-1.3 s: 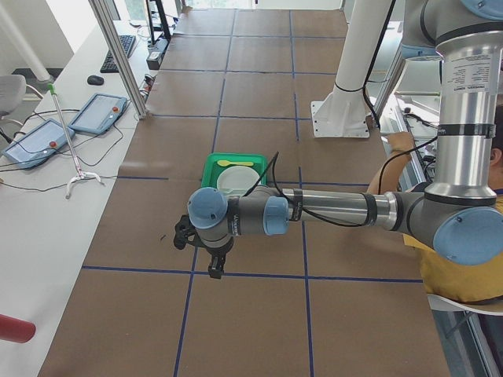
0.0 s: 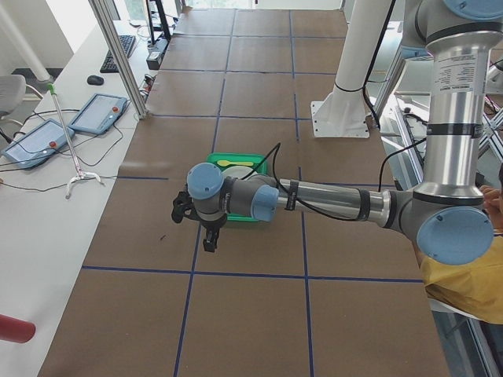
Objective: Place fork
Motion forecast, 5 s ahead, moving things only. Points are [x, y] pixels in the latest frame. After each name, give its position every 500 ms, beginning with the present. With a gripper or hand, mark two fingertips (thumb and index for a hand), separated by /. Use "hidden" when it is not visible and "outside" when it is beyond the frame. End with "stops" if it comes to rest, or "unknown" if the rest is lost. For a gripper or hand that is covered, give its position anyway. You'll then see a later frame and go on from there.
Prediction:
pale green plastic fork: hidden hidden [239, 189] [239, 189] [239, 189] [239, 189] [238, 190] [234, 197] [229, 204] [225, 210] [225, 210]
black robot gripper: [209, 252]/[211, 249] [218, 219]/[219, 215] [226, 196]/[227, 193] [230, 196]/[230, 193] [231, 195]/[232, 192] [232, 194]/[233, 191] [232, 193]/[233, 191] [228, 200]/[228, 198] [223, 207]/[224, 204] [219, 214]/[219, 211] [218, 215]/[219, 212]
human hand on the left: outside outside [418, 206]/[424, 201] [416, 207]/[422, 201] [415, 206]/[417, 199] [413, 204]/[410, 196] [411, 202]/[404, 193] stops
human hand on the right: [485, 198]/[481, 188] [484, 199]/[481, 190] [483, 200]/[480, 191] outside outside outside [426, 210]/[428, 205] stops

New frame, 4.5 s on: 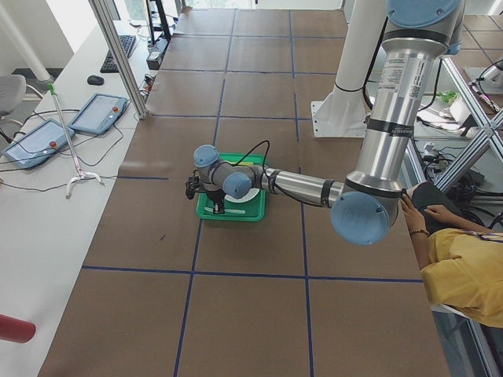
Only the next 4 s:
black robot gripper: [219, 214]/[219, 211] [218, 215]/[219, 212] [217, 216]/[218, 213] [199, 231]/[200, 228] [183, 250]/[185, 247] [176, 272]/[178, 269] [179, 276]/[181, 273] [181, 277]/[184, 274] [183, 277]/[186, 274]

